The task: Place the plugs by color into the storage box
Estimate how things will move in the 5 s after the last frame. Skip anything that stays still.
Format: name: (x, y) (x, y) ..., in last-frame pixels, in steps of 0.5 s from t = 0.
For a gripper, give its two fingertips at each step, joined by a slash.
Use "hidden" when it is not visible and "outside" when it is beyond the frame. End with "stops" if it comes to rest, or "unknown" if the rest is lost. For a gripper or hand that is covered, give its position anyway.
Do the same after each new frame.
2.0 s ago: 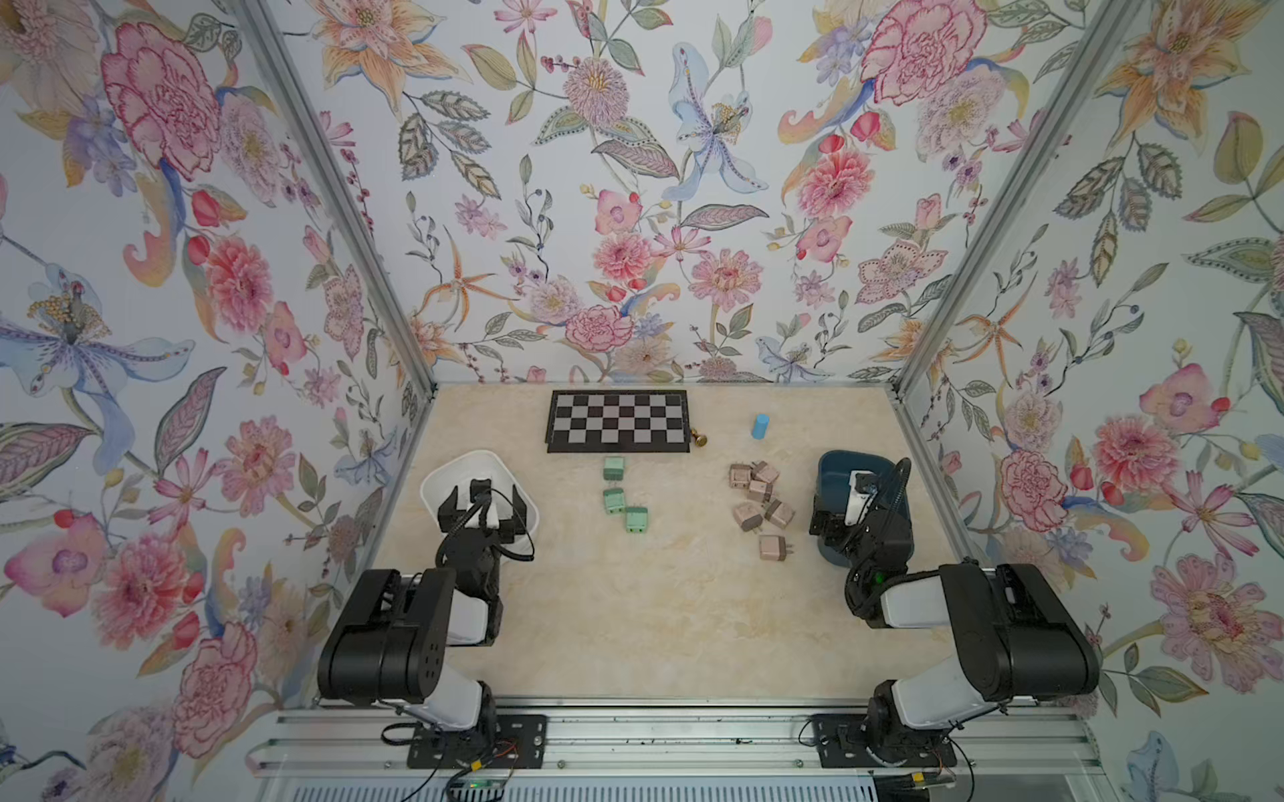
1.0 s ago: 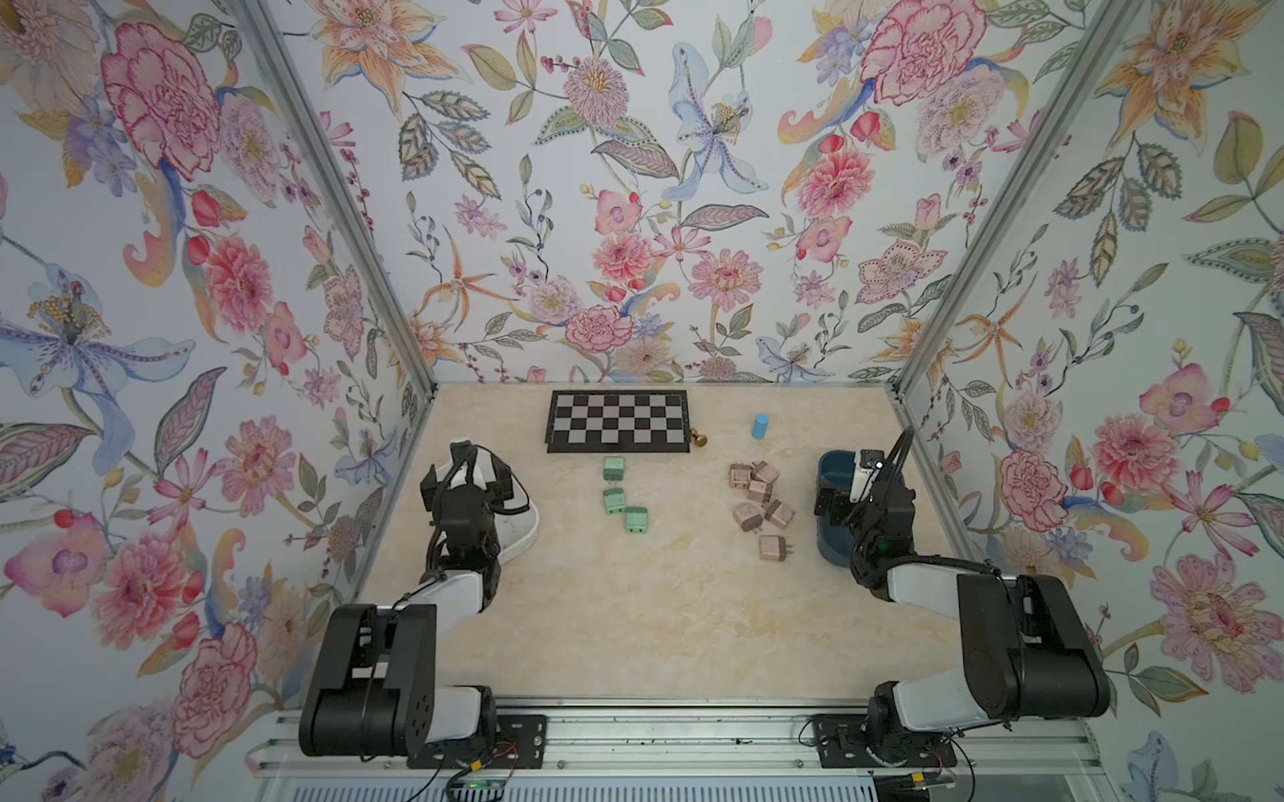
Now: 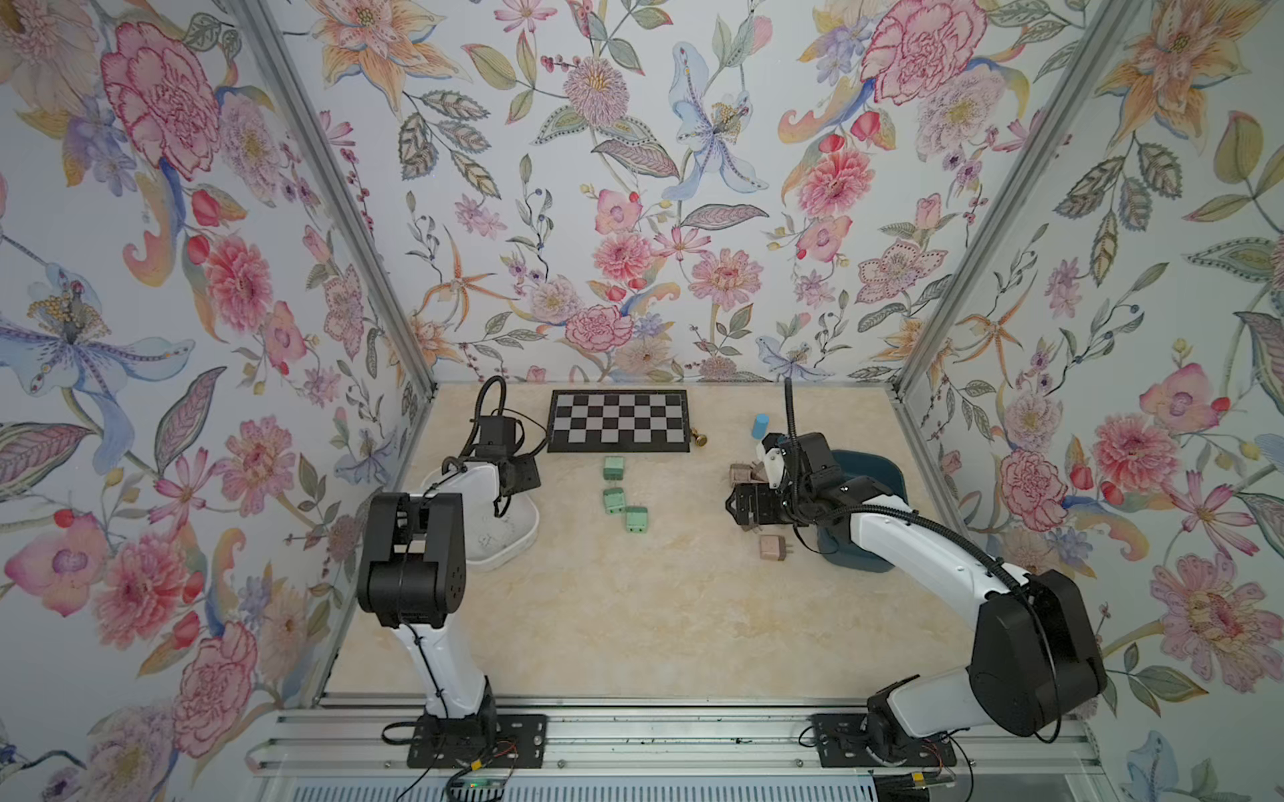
white storage box: (488, 513) (510, 511) (532, 511) stops
green plug: (636, 519) (636, 519) (636, 519) (636, 519) hidden (640, 521) (642, 499) (542, 481) (540, 506) (540, 510) hidden
robot's left gripper: (506, 481)/(533, 474) (552, 499)/(561, 497) (565, 508)/(596, 500) (596, 473)/(638, 469) (620, 517)/(656, 517) (635, 512)/(656, 512) (637, 486)/(658, 487) (535, 471)/(557, 468) (530, 503)/(552, 501) (515, 473)/(561, 467) (594, 476)/(641, 469)
robot's right gripper: (727, 506)/(771, 505) (677, 523)/(710, 518) (640, 522)/(672, 516) (667, 521)/(704, 518) (708, 507)/(745, 508) (710, 517)/(747, 517) (710, 515)/(747, 515) (705, 520)/(741, 519) (701, 524)/(737, 522) (702, 526)/(740, 524) (706, 534)/(745, 532)

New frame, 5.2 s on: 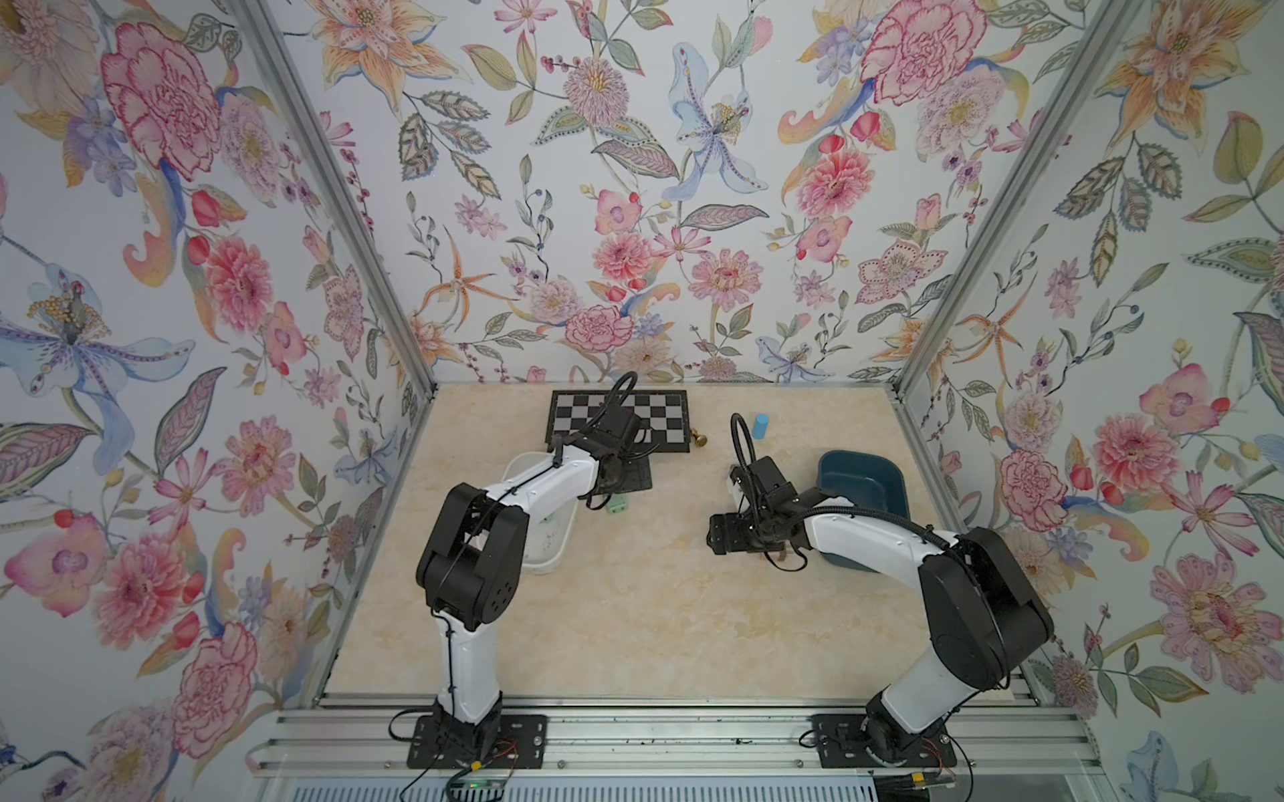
green plug: (614, 499) (614, 499) hidden (620, 499) (620, 499) (620, 499) hidden hidden hidden (522, 532) (522, 531)
robot's left gripper: (596, 484)/(641, 477) (601, 498)/(640, 492) (608, 498)/(635, 495) (612, 486)/(635, 485) (606, 463)/(644, 462) (613, 497)/(643, 497) (621, 496)/(640, 496) (561, 462)/(582, 460) (509, 527)/(531, 523) (506, 534)/(540, 527) (551, 445)/(600, 438)

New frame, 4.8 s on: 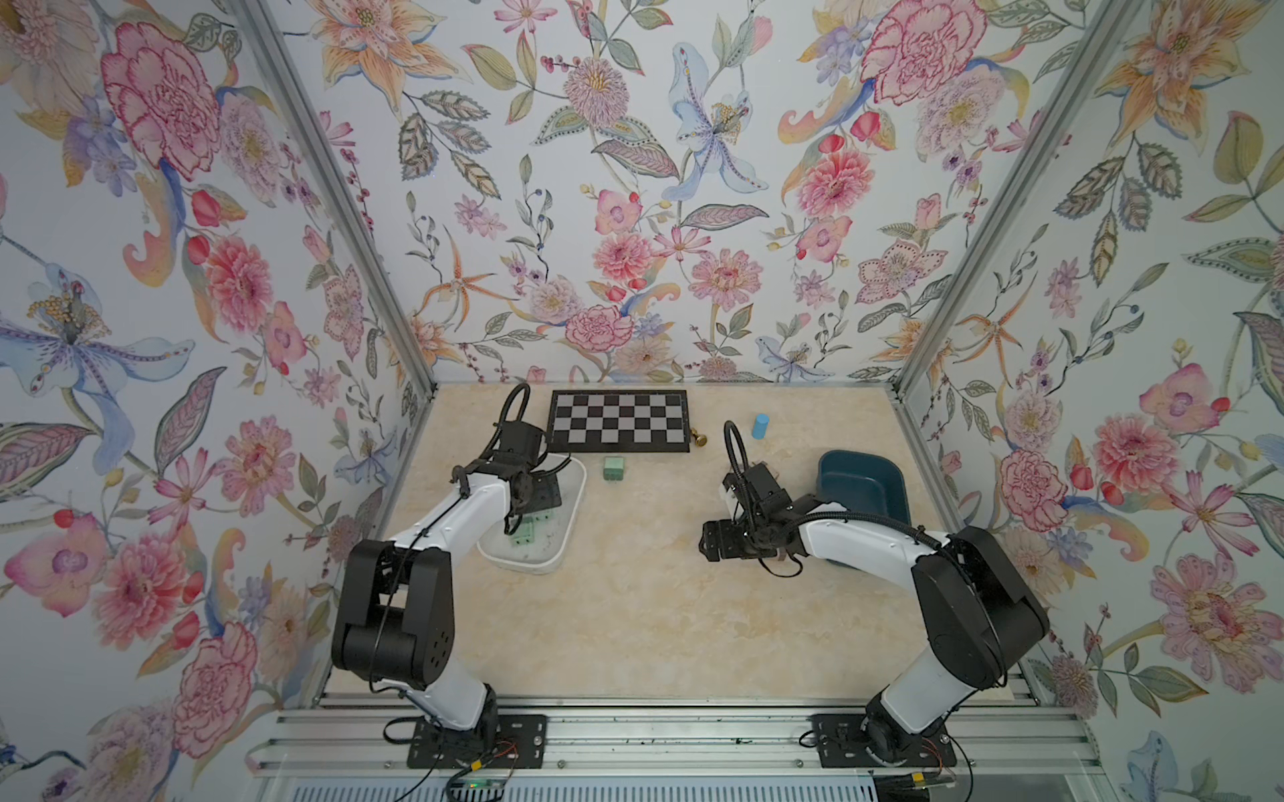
green plug: (612, 469) (612, 469) hidden hidden hidden hidden hidden (568, 499) hidden hidden hidden
pink plug: (772, 545) (772, 545) hidden hidden hidden (772, 545) (772, 545) (772, 545) (772, 545) (742, 559) (742, 563)
robot's left gripper: (505, 504)/(550, 494) (594, 443)/(640, 441) (603, 469)/(639, 467) (614, 466)/(632, 465) (603, 445)/(624, 444) (543, 486)/(564, 483) (548, 494)/(572, 491) (535, 479)/(574, 472) (532, 504)/(571, 498) stops
robot's right gripper: (700, 548)/(739, 546) (702, 548)/(740, 546) (708, 554)/(747, 552) (709, 557)/(748, 555) (709, 556)/(747, 555) (693, 549)/(732, 546) (695, 547)/(733, 544) (747, 504)/(787, 506) (747, 541)/(787, 541) (713, 549)/(750, 541) (711, 546)/(750, 537)

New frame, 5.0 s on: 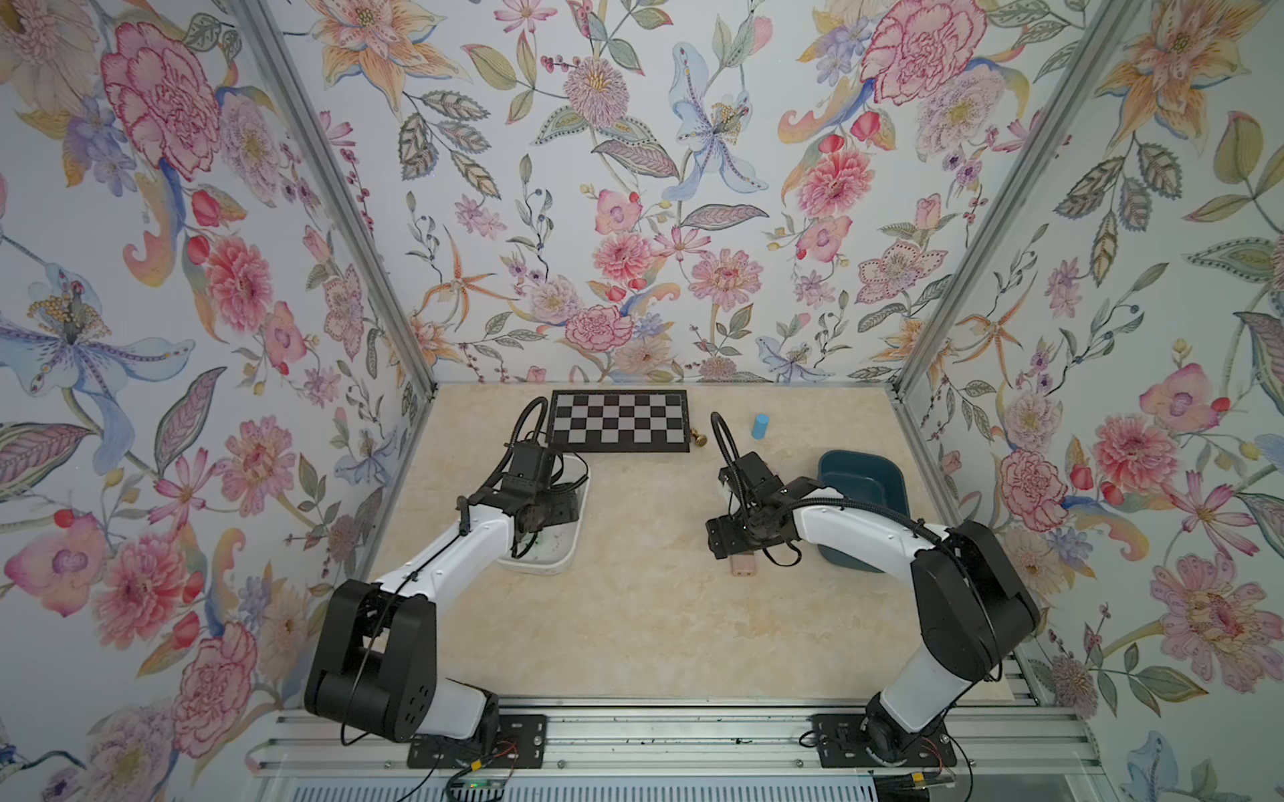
pink plug: (742, 563) (742, 563) (748, 558) hidden (841, 519) stops
pink plug: hidden hidden hidden (746, 515) (746, 515) (746, 515) (746, 515) (746, 515) (756, 507) (784, 494) (817, 490)
robot's right gripper: (711, 546)/(750, 537) (721, 559)/(756, 556) (731, 555)/(752, 553) (815, 484)/(837, 488) (828, 511)/(852, 516) (813, 491)/(857, 496) (730, 496)/(768, 491) (724, 507)/(755, 502) (731, 514)/(750, 511) (814, 463)/(834, 466) (839, 479)/(859, 484)

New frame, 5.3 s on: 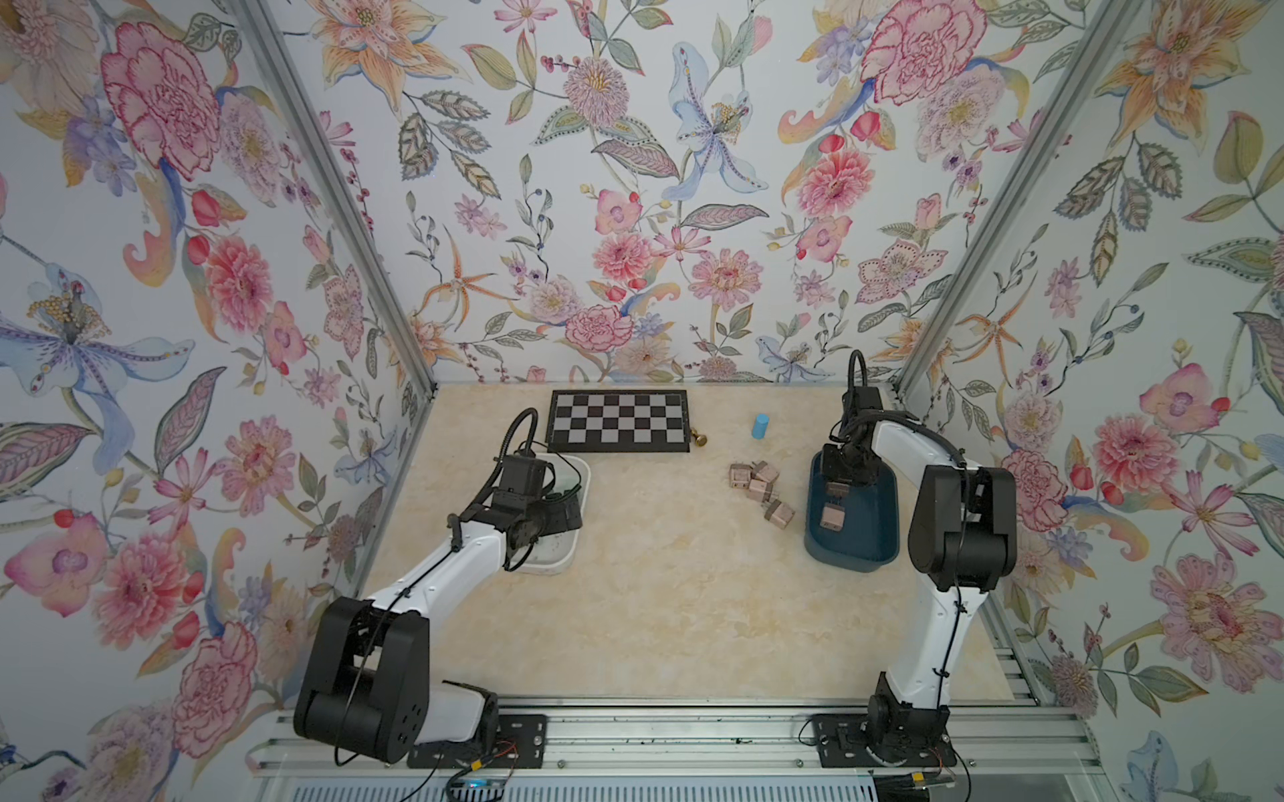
dark teal storage box: (853, 511) (848, 509) (845, 507) (852, 507) (863, 507) (865, 507) (865, 507) (865, 507) (853, 504) (831, 497) (835, 494)
pink plug: (837, 487) (830, 487) (825, 488) (825, 491) hidden hidden hidden (833, 489) (822, 485) (801, 478) (802, 480)
pink plug: (778, 513) (778, 513) (778, 513) (778, 513) (778, 514) (791, 509) (823, 492) (846, 478) (837, 475) hidden (825, 477)
robot's right gripper: (826, 479)/(845, 482) (809, 483)/(846, 488) (743, 474)/(780, 467) (752, 506)/(788, 501) (757, 517)/(782, 513) (772, 500)/(798, 500) (838, 475)/(865, 482) (836, 472)/(863, 479) (802, 468)/(828, 474) (790, 462)/(816, 469) (813, 471)/(839, 479)

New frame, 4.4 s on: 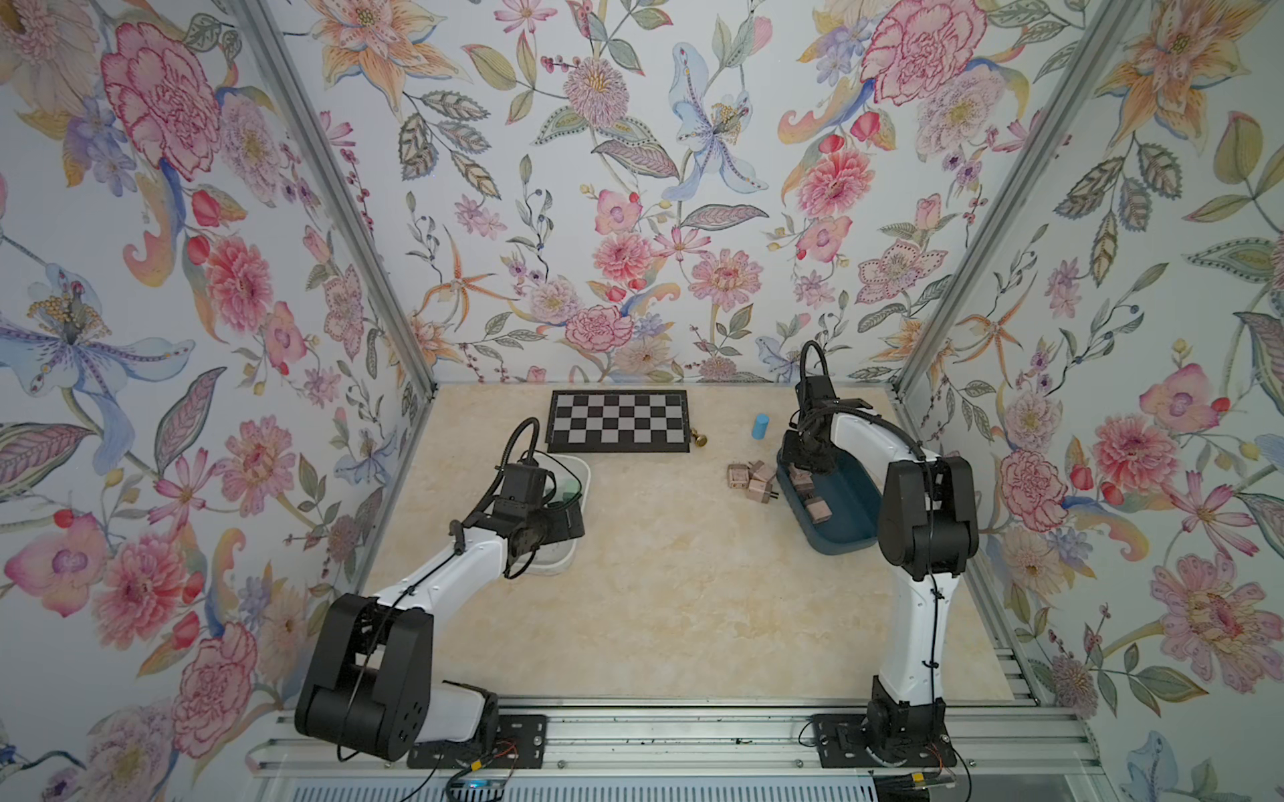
pink plug: (758, 489) (758, 489) (758, 489) (758, 489) (758, 489) hidden hidden hidden (853, 509) hidden hidden
robot's right gripper: (786, 463)/(812, 469) (815, 467)/(841, 475) (795, 469)/(835, 477) (733, 459)/(775, 452) (729, 485)/(760, 474) (739, 500)/(762, 492) (753, 494)/(765, 491) (840, 466)/(857, 468) (815, 476)/(845, 479) (725, 462)/(761, 459) (718, 479)/(746, 478)

